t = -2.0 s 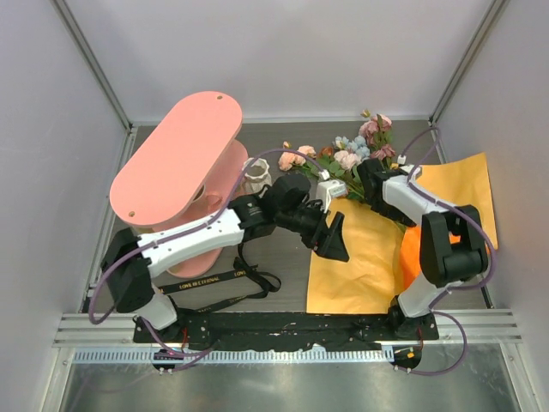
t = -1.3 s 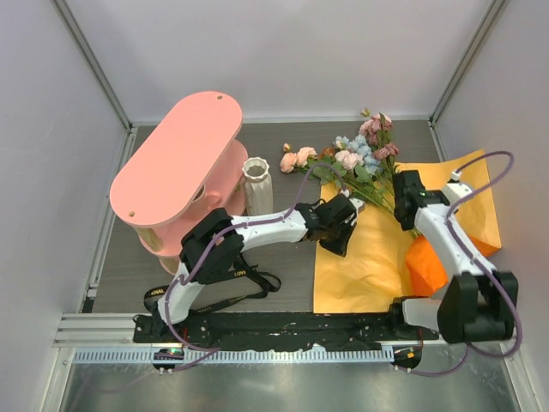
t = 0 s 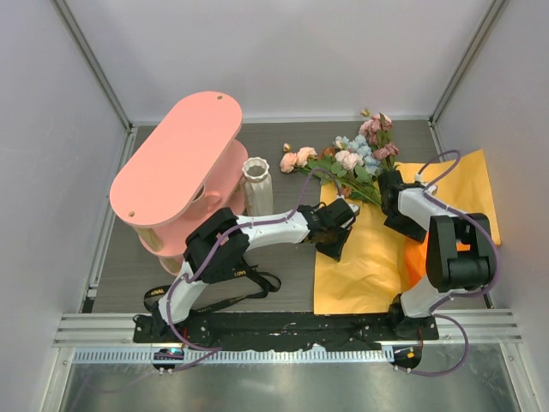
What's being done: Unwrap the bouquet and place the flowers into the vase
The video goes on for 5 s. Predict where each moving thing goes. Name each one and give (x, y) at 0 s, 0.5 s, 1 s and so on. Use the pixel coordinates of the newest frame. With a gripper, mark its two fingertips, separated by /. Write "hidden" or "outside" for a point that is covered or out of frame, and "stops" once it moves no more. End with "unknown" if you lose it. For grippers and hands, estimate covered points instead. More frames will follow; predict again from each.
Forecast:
orange wrapping paper: (400, 230) (401, 230) (405, 232) (408, 233) (410, 235) (411, 238) (410, 240) stops
robot's left gripper: (339, 259)/(339, 259) (338, 259)/(339, 259) (340, 259)/(340, 260) (341, 260)/(341, 260) (341, 260)/(341, 260) (339, 241)/(353, 248) (327, 215)/(343, 228) (320, 228)/(335, 241) (319, 231)/(334, 243) stops
robot's right gripper: (403, 232)/(423, 242) (451, 238)/(451, 238) (485, 277)/(485, 281) (497, 221)/(504, 246) (450, 262)/(457, 282) (411, 207)/(426, 219) (366, 201)/(379, 199) (364, 206)/(367, 204) (368, 205)/(376, 200) (369, 214)/(375, 210) (373, 212)/(373, 212)

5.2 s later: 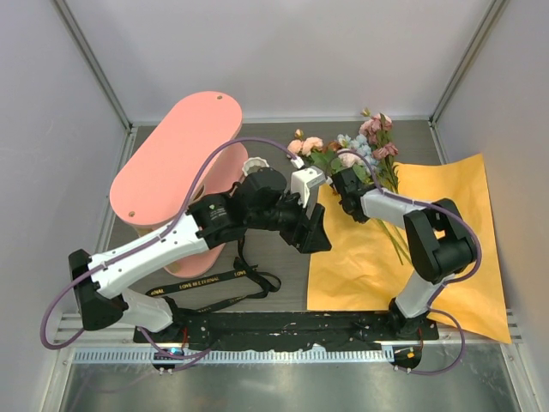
peach rose stem: (336, 177) (354, 138) (371, 100) (350, 95) (352, 96) (320, 75) (278, 47) (235, 19) (238, 56) (244, 95) (243, 103)
robot's left gripper: (316, 233)/(331, 246) (317, 231)/(332, 244) (324, 171)/(339, 177) (347, 151)/(356, 156) (345, 143)/(355, 149) (332, 136)/(332, 136) (256, 48)/(257, 48) (239, 53)/(241, 53) (247, 97)/(248, 97) (252, 127)/(253, 127) (251, 134)/(252, 135)
robot's right gripper: (374, 213)/(374, 212) (385, 191)/(386, 191) (370, 184)/(370, 184) (343, 186)/(344, 186) (338, 189)/(339, 188) (346, 182)/(374, 178) (364, 179)/(394, 181) stops

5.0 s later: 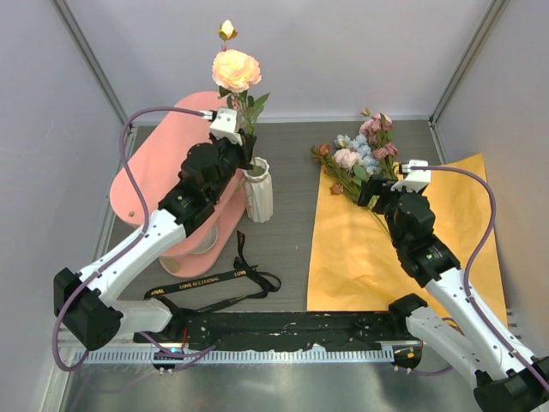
peach rose stem: (243, 103) (240, 105) (280, 122) (287, 111) (290, 106) stops
brown rose stem: (352, 191) (352, 191) (352, 191) (352, 191) (352, 191) (352, 190) (352, 189) (366, 174) (410, 131) (395, 138) (375, 150)
robot's left gripper: (252, 135)/(253, 135) (247, 134)/(253, 135) (246, 136)/(271, 142) (236, 139)/(264, 147) (227, 168)/(249, 185) (233, 196)/(249, 217) (234, 202)/(250, 226) (239, 201)/(255, 223) (253, 193)/(268, 210) (294, 182)/(306, 188) (333, 171)/(344, 183)
robot's right gripper: (364, 181)/(394, 184) (364, 181)/(394, 184) (365, 181)/(395, 184) (361, 186)/(390, 188) (366, 201)/(387, 193) (368, 201)/(379, 192) (371, 212)/(377, 205) (373, 204)/(374, 203) (404, 167)/(405, 167) (368, 179)/(369, 179) (339, 206)/(339, 205)

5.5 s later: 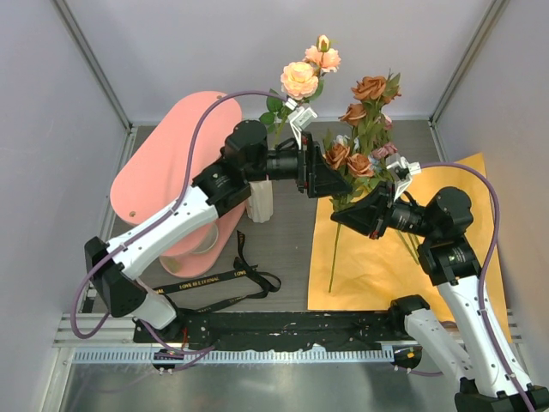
brown rose stem: (356, 161) (332, 152) (308, 142) (210, 88) (235, 74) (232, 65) (259, 108) (254, 137) stops
robot's left gripper: (345, 177)/(352, 187) (353, 180)/(354, 182) (314, 172)/(315, 174) (221, 118)/(223, 119) (242, 101)/(244, 101) (237, 89)/(239, 90) (255, 126)/(257, 127) (232, 132)/(269, 140) (218, 184)/(243, 210) (257, 228)/(267, 257) (255, 233)/(263, 267)
robot's right gripper: (332, 215)/(333, 215) (331, 216)/(332, 213) (346, 197)/(368, 188) (353, 193)/(379, 190) (355, 194)/(380, 191) (354, 195)/(379, 194) (353, 197)/(378, 195) (351, 198)/(376, 197) (351, 210)/(376, 209) (374, 210)/(393, 202) (382, 199)/(391, 193)

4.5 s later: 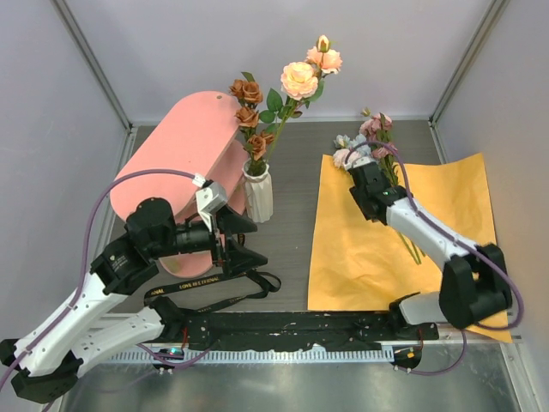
pale pink rose stem: (369, 185) (369, 185) (369, 185) (369, 184) (369, 184) (369, 184) (363, 166) (357, 146) (359, 156) (356, 164) (338, 156)
robot's left gripper: (257, 228)/(267, 259) (255, 234)/(263, 267) (258, 233)/(266, 266) (258, 234)/(266, 266) (258, 234)/(266, 266) (256, 235)/(264, 266) (257, 235)/(265, 266) (266, 231)/(277, 257) (297, 214)/(306, 229) (340, 195)/(350, 206) (351, 194)/(352, 195)
robot's right gripper: (376, 209)/(392, 201) (382, 199)/(390, 193) (382, 201)/(387, 197) (375, 201)/(383, 196) (381, 205)/(387, 200) (384, 201)/(386, 199) (377, 197)/(377, 197) (368, 175)/(368, 175) (350, 198)/(350, 198) (342, 208)/(343, 208) (337, 216)/(339, 211)

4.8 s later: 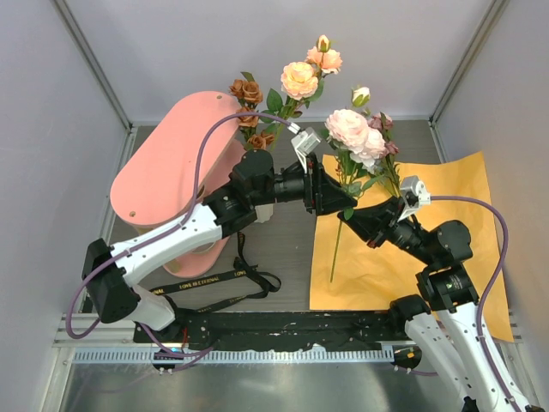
pale pink rose stem: (353, 167) (318, 142) (281, 102) (268, 87) (269, 107) (263, 142) (260, 148) (260, 148) (260, 148) (260, 148) (264, 152)
robot's left gripper: (350, 192)/(356, 200) (331, 184)/(332, 185) (251, 104)/(253, 105) (262, 94)/(265, 94) (263, 112)/(265, 113) (223, 131)/(264, 133) (224, 171)/(256, 182) (233, 235)/(248, 263) (233, 256)/(240, 289) (227, 266)/(232, 299) (231, 265)/(237, 297)
robot's right gripper: (340, 212)/(340, 212) (346, 206)/(363, 196) (349, 211)/(369, 202) (349, 214)/(370, 203) (350, 216)/(372, 205) (353, 216)/(375, 207) (345, 220)/(367, 212) (343, 219)/(366, 212) (387, 202)/(400, 196) (393, 206)/(400, 202) (396, 200)/(404, 195)

